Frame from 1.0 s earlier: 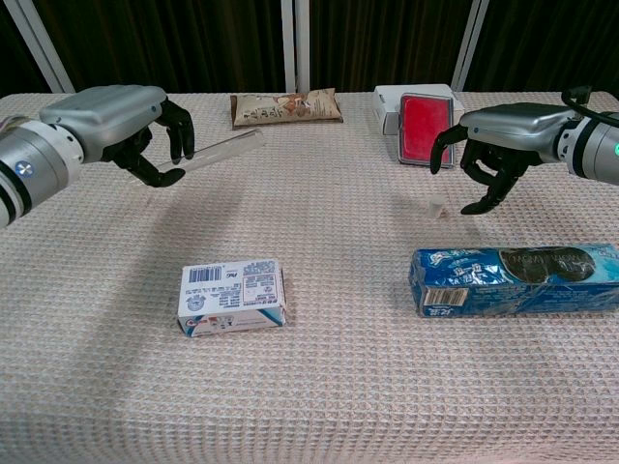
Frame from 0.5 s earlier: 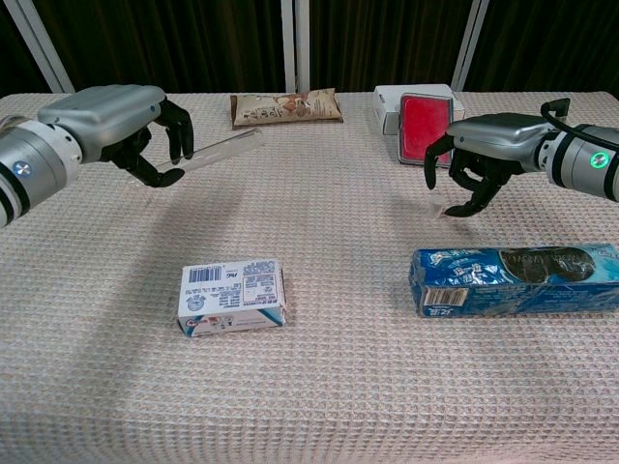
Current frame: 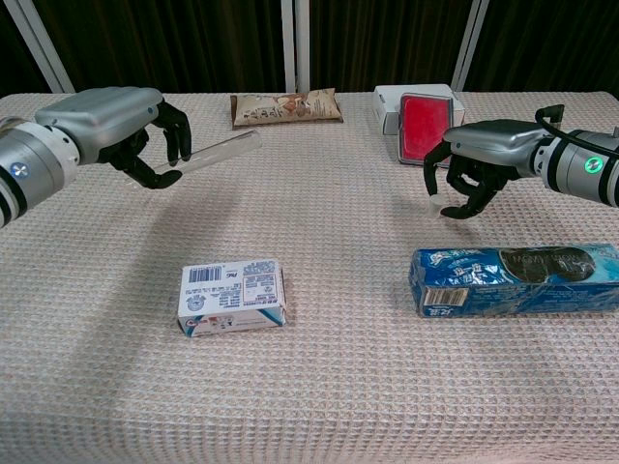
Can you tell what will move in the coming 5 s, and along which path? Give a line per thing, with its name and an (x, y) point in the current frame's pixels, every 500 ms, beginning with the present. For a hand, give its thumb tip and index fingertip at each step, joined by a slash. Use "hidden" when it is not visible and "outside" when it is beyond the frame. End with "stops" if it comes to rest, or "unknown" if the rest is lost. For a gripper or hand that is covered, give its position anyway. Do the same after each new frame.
clear glass test tube: (192, 161) (192, 161) (205, 142) (242, 124) (267, 125) (275, 123) (274, 124) (275, 127) (272, 130) (267, 135) (258, 141)
small white stopper: (436, 206) (436, 205) (441, 128) (404, 36) (345, 36) (327, 44) (316, 42) (312, 50) (312, 57) (312, 65) (308, 81)
left robot hand: (179, 175)/(186, 158) (179, 175)/(186, 159) (191, 159)/(197, 143) (229, 145)/(234, 130) (255, 148)/(260, 131) (263, 146)/(267, 130) (265, 147)/(269, 131) (267, 148)/(272, 132) (263, 149)/(268, 133) (259, 151)/(264, 136) (249, 156)/(255, 140)
right robot hand: (443, 212)/(432, 192) (442, 206)/(435, 192) (451, 127)/(445, 112) (418, 33)/(410, 14) (358, 32)/(352, 14) (339, 40)/(332, 21) (327, 38)/(321, 20) (322, 46)/(316, 28) (323, 55)/(316, 36) (326, 67)/(319, 43) (352, 81)/(341, 35)

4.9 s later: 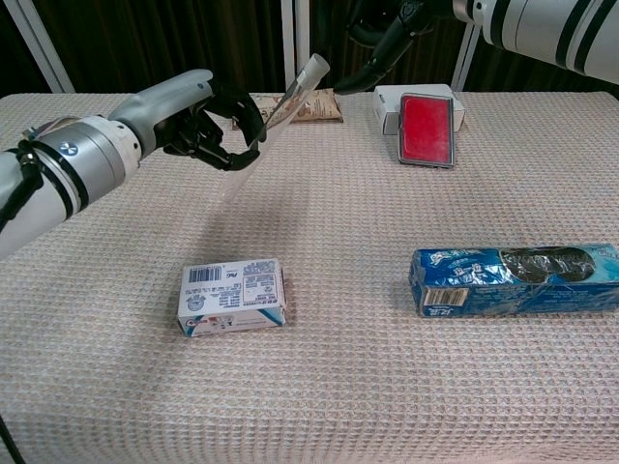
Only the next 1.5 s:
clear glass test tube: (265, 138) (235, 156) (223, 185) (228, 191)
small white stopper: (312, 72) (293, 124) (290, 186) (295, 203)
left robot hand: (256, 154)/(262, 138) (223, 168)/(230, 152) (211, 192)/(221, 174) (206, 190)/(227, 163)
right robot hand: (336, 89)/(324, 44) (428, 61)/(418, 8) (547, 89)/(538, 30) (602, 123)/(595, 64)

